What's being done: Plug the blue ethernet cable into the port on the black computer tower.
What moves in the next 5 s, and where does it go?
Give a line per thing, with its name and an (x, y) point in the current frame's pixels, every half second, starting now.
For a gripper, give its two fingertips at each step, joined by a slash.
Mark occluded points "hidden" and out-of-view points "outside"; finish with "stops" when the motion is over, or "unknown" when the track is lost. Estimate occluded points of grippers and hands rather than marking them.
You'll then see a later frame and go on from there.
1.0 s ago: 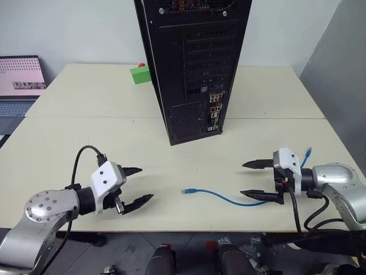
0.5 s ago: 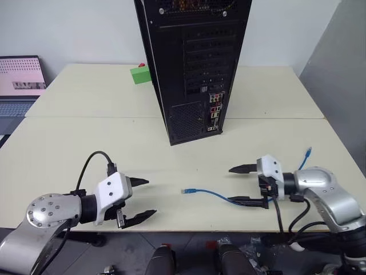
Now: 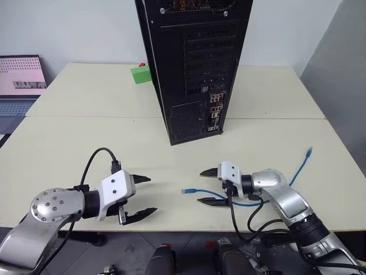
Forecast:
blue ethernet cable: (256, 203) (256, 203) (257, 203) (257, 201) (257, 201) (257, 200) (256, 199) (255, 198) (255, 196) (256, 195) (259, 193)
left gripper: (151, 179)/(158, 209) (155, 182)/(161, 211) (158, 179)/(163, 207) (176, 169)/(181, 195) (185, 179)/(186, 190) (186, 183)/(186, 187) (190, 174)/(189, 179) (193, 166)/(192, 171) (193, 164)/(192, 170) (191, 160)/(193, 168) (185, 152)/(193, 167)
right gripper: (200, 174)/(197, 199) (194, 183)/(193, 200) (193, 186)/(193, 191) (190, 184)/(190, 189) (190, 184)/(190, 188) (190, 182)/(190, 187) (197, 170)/(194, 180) (203, 159)/(198, 172) (199, 161)/(194, 172) (199, 160)/(197, 166) (208, 153)/(206, 158)

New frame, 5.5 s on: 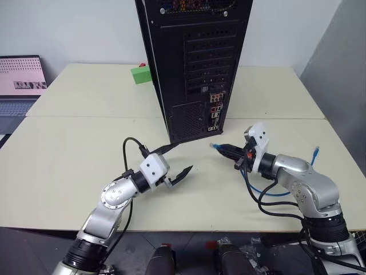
blue ethernet cable: (262, 191) (265, 175) (264, 174) (263, 173) (262, 173) (261, 172) (259, 172) (257, 171) stops
left gripper: (179, 143)/(193, 166) (170, 120)/(198, 134) (170, 118)/(198, 132) (171, 118)/(201, 133) (171, 118)/(201, 133) (170, 119)/(201, 134) (170, 120)/(200, 135) (169, 120)/(199, 136) stops
right gripper: (218, 146)/(216, 149) (222, 118)/(220, 121) (221, 115)/(218, 118) (220, 113)/(217, 116) (219, 113)/(216, 116) (218, 112)/(215, 115) (216, 112)/(213, 115) (214, 112)/(212, 115) (213, 111)/(210, 114) stops

